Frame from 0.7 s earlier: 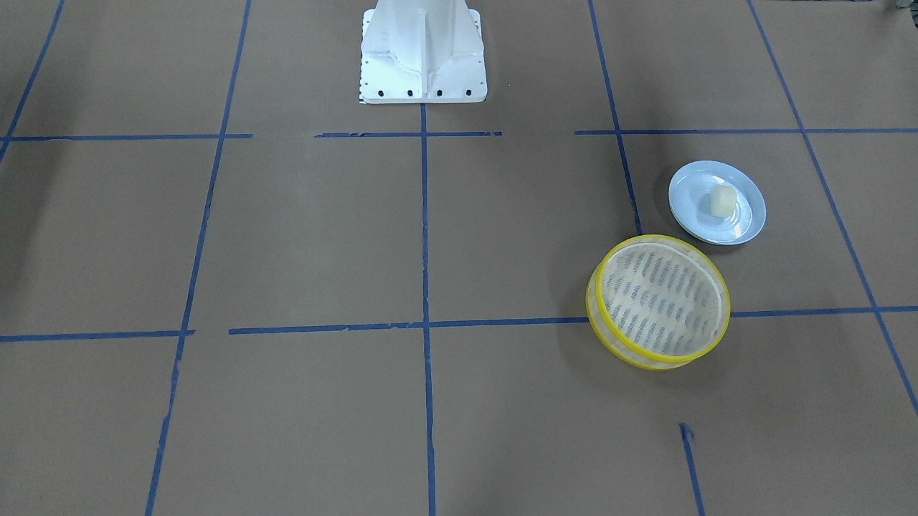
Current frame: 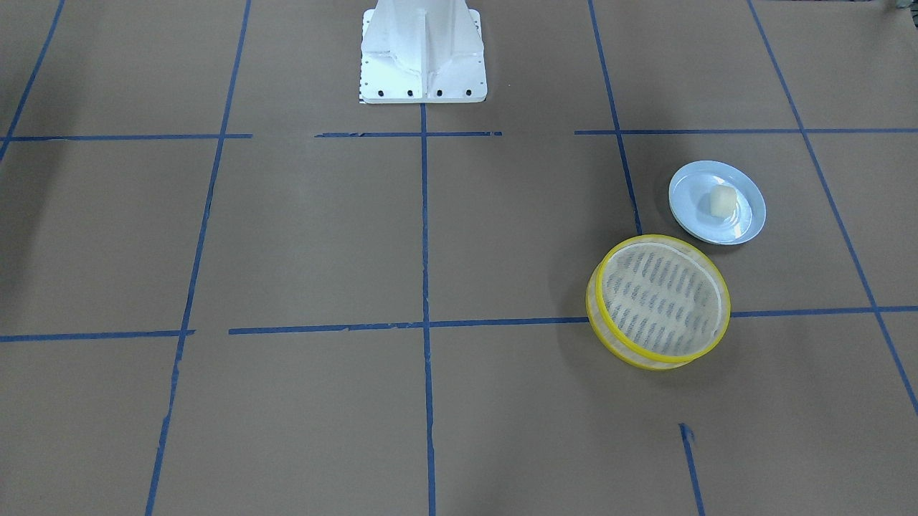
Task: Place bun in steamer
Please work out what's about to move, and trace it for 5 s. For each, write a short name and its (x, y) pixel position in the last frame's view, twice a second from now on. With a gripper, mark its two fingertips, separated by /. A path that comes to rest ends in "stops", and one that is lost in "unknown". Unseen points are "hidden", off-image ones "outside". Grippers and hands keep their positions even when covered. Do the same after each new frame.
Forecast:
white bun: (723, 202) (723, 202) (723, 202) (723, 202) (723, 202) (723, 202) (723, 202) (722, 203) (712, 229) (695, 274) (680, 305)
robot's left gripper: outside (917, 192)/(859, 182) (819, 208)/(770, 200) (782, 204)/(737, 200) (751, 197)/(709, 194) (742, 199)/(705, 197) (736, 202)/(709, 201) (725, 202)/(711, 201) (745, 213)/(731, 211) (724, 276)/(708, 277) (669, 298)/(653, 301)

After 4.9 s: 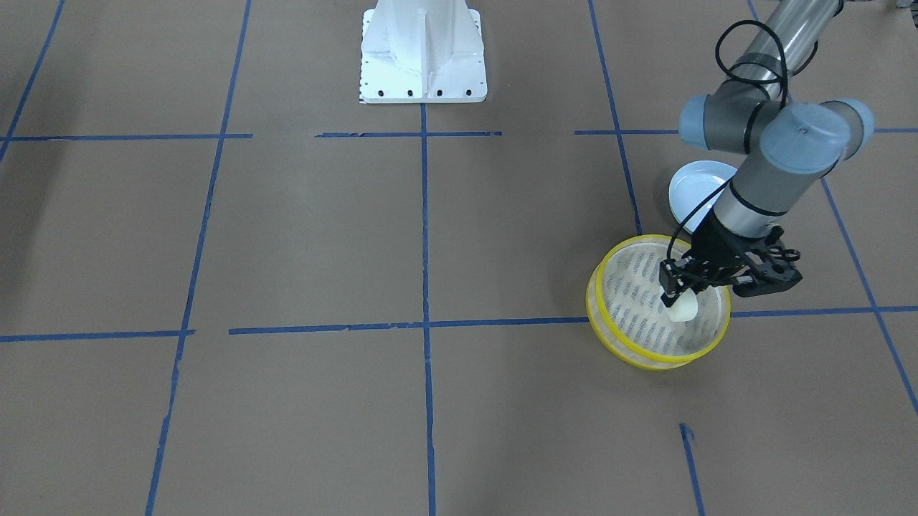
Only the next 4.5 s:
white bun: (683, 307) (673, 302) (663, 297) (654, 292) stops
robot's left gripper: (683, 300)/(667, 303) (659, 293)/(643, 296) (660, 290)/(642, 294) (665, 284)/(637, 289) (742, 261)/(695, 263) outside/(863, 195) outside outside outside outside

